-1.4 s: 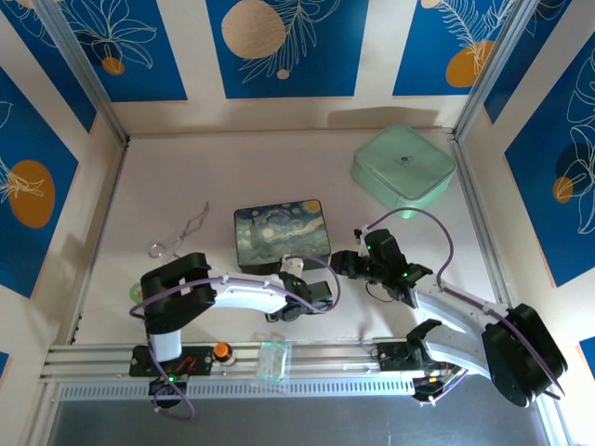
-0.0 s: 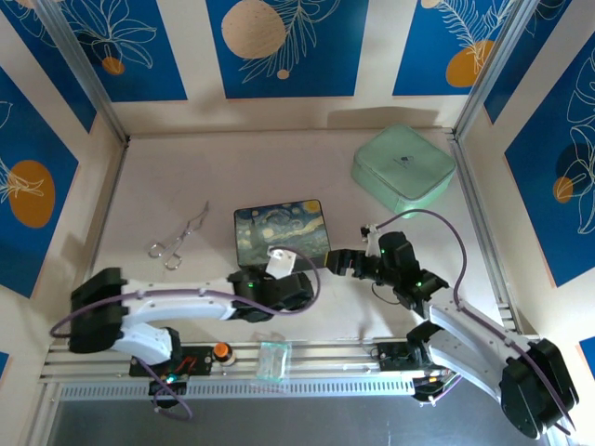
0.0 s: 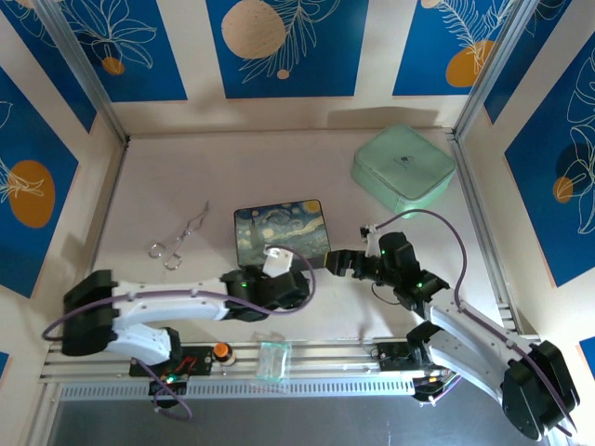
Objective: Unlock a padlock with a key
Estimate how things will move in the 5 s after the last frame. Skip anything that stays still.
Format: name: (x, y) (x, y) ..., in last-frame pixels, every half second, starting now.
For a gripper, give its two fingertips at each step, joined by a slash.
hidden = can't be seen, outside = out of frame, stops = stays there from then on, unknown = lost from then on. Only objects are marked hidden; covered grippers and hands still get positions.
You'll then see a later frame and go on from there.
left gripper: (288, 269)/(287, 294) (266, 254)/(273, 280) (244, 239)/(259, 267) (233, 231)/(253, 260) (233, 231)/(253, 260) (234, 231)/(253, 260) (234, 231)/(254, 259) (234, 231)/(254, 259) (236, 230)/(255, 258) stops
right gripper: (325, 256)/(325, 266) (305, 265)/(305, 276) (285, 274)/(285, 287) (273, 279)/(274, 293) (275, 280)/(276, 290) (275, 280)/(277, 288) (273, 279)/(274, 286) (266, 278)/(267, 284) (264, 274)/(265, 280) (266, 270)/(267, 276) (268, 270)/(269, 276)

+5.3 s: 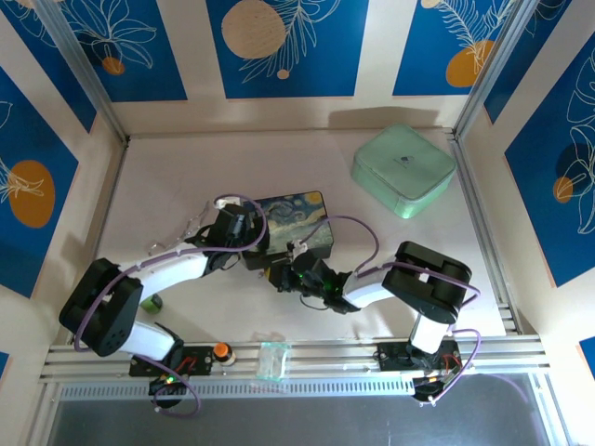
Starry Night tin box: (284, 231) (286, 228) (288, 226) (289, 224) (290, 224) (291, 226) stops
brass padlock: (276, 269) (282, 264) (290, 260) (301, 256) (306, 257) (305, 260) (309, 263) (310, 263) (310, 262) stops
small metal key: (261, 274) (267, 271) (277, 268) (291, 266) (295, 267) (295, 271) (299, 276) (298, 277) hidden hidden hidden
left gripper: (240, 226)/(258, 253) (242, 225)/(257, 250) (243, 225)/(257, 249) (243, 225)/(257, 249) (247, 221)/(264, 249) (261, 219)/(288, 254) (274, 231)/(303, 261) (279, 234)/(305, 262) stops
right gripper: (269, 270)/(270, 276) (276, 267)/(277, 272) (286, 263)/(288, 268) (298, 259)/(300, 264) (304, 259)/(305, 264) (304, 262)/(305, 268) (308, 266)/(309, 271) (307, 266)/(309, 272) (306, 264)/(308, 272) (307, 261)/(310, 269) (309, 258)/(311, 267)

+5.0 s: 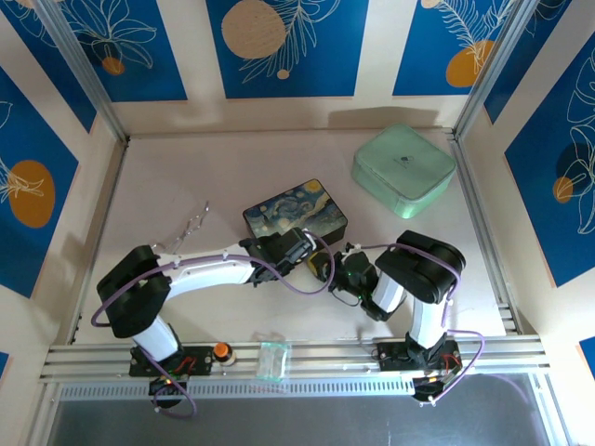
right gripper: (309, 258)/(311, 267) (305, 262)/(307, 269) (301, 265)/(303, 272) (295, 267)/(297, 273) (293, 265)/(295, 270) (296, 263)/(298, 269) (296, 262)/(299, 267) (297, 261)/(300, 266) (300, 258)/(303, 264) (305, 255)/(308, 261) (311, 251)/(313, 257)

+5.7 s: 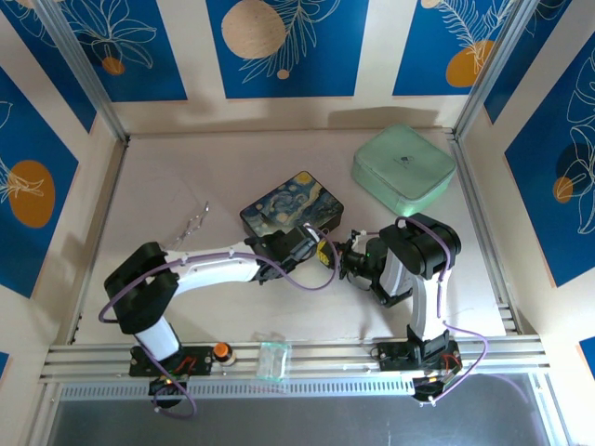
right gripper: (318, 246)/(321, 252) (322, 245)/(325, 251) (327, 243)/(331, 250) (334, 243)/(338, 253) (324, 252)/(326, 262) (308, 259)/(310, 268) (306, 251)/(309, 260) (312, 243)/(314, 251) (318, 238)/(319, 245) (322, 234)/(323, 241) (319, 234)/(320, 240)

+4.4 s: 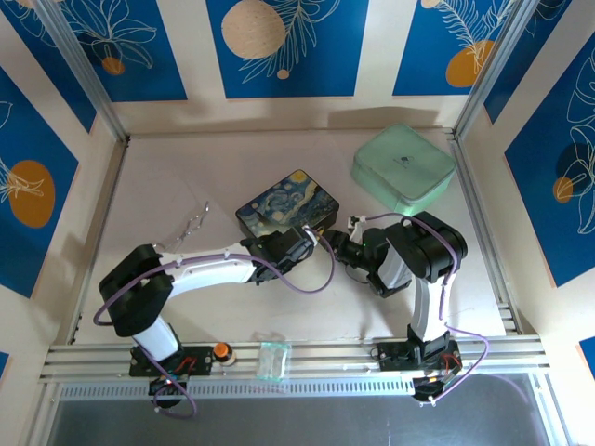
Starry Night tin box: (287, 216) (287, 216) (284, 216) (283, 216) (283, 216) (283, 216) (275, 210) (272, 208) (271, 208) (271, 207) (270, 197)
brass padlock: (323, 236) (321, 236) (320, 235) (322, 234) (324, 233) (326, 231) (330, 247) (351, 258) (352, 269) (346, 279) (345, 278)
small metal key: hidden hidden hidden hidden hidden hidden (323, 262) (347, 277) (351, 286) (348, 293) (349, 293)
left gripper: (280, 231)/(305, 256) (280, 231)/(305, 256) (278, 230)/(304, 255) (278, 230)/(304, 254) (277, 230)/(303, 254) (276, 229)/(303, 254) (248, 212)/(296, 244) (242, 207)/(284, 247) (241, 205)/(281, 244) (241, 203)/(281, 239) (226, 200)/(261, 230)
right gripper: (323, 234)/(324, 241) (320, 234)/(321, 241) (318, 233)/(319, 240) (321, 232)/(322, 238) (325, 231)/(326, 237) (328, 230)/(329, 236) (336, 243)/(337, 249) (354, 253)/(356, 259) (352, 262)/(356, 267) (343, 270)/(350, 274) (333, 259)/(341, 262)

